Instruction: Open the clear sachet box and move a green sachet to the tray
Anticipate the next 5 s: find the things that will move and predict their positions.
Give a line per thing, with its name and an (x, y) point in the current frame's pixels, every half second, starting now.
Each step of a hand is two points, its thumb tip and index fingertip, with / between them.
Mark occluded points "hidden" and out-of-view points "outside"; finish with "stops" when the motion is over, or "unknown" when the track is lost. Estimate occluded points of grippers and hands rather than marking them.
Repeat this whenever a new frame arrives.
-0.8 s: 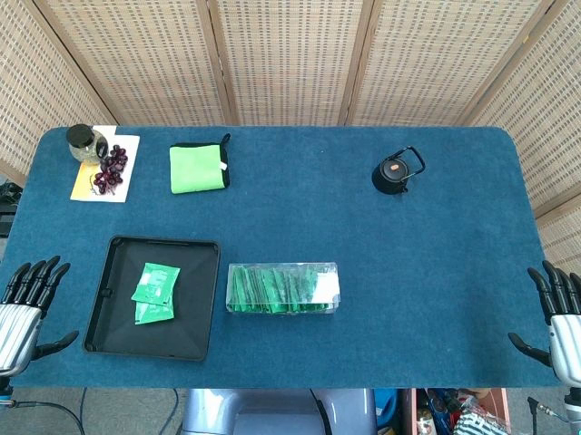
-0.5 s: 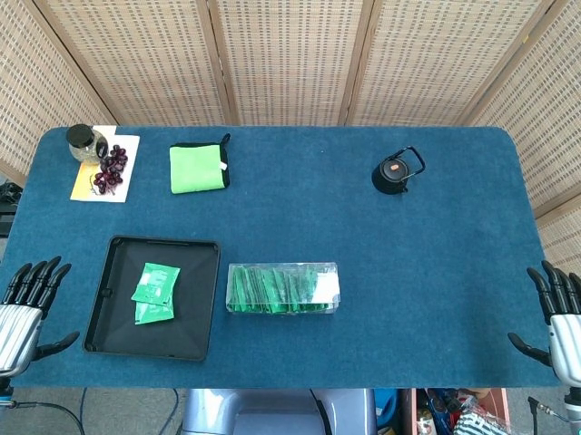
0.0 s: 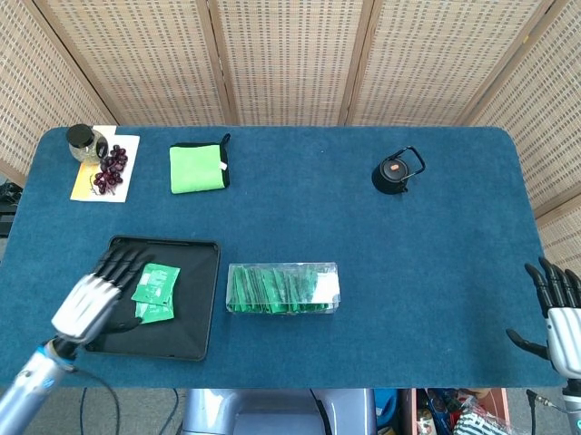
clear plastic box lid: (283, 284) (283, 284) (283, 284) (284, 281) (285, 272) (285, 250) (284, 242) stops
left robot hand: (141, 321)/(152, 256) (216, 316)/(252, 260) (246, 314)/(283, 262) (256, 306)/(289, 262) (259, 284)/(285, 259) (249, 243)/(269, 221) (242, 234)/(259, 201) (263, 272)/(284, 244) (277, 285)/(298, 263) (286, 284)/(302, 267) (291, 283)/(304, 271)
right robot hand: (507, 330)/(526, 265) (507, 324)/(527, 259) (517, 320)/(540, 255) (521, 318)/(545, 254) (521, 318)/(544, 254) (519, 317)/(542, 253) (517, 317)/(539, 253) (519, 317)/(541, 253) (521, 316)/(545, 252) stops

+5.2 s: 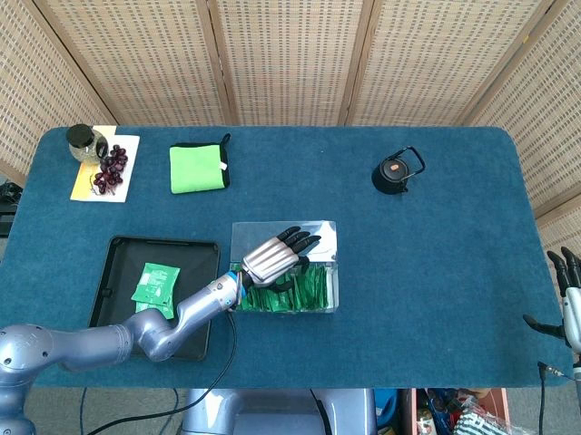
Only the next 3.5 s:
green sachet: (294, 288) (294, 288) (298, 287) (298, 281) (286, 258) (224, 258) (175, 274) (173, 277)
left robot hand: (292, 283)/(303, 272) (292, 280)/(298, 276) (290, 278)/(295, 275) (286, 271)/(290, 267) (270, 253)/(274, 248) (204, 260)/(208, 255) (156, 275)/(159, 270) (156, 277)/(159, 273)
right robot hand: (524, 315)/(548, 251) (524, 315)/(548, 251) (524, 315)/(548, 251) (523, 316)/(547, 252) (519, 317)/(542, 253) (511, 320)/(531, 255) (507, 321)/(524, 256) (507, 321)/(524, 256)

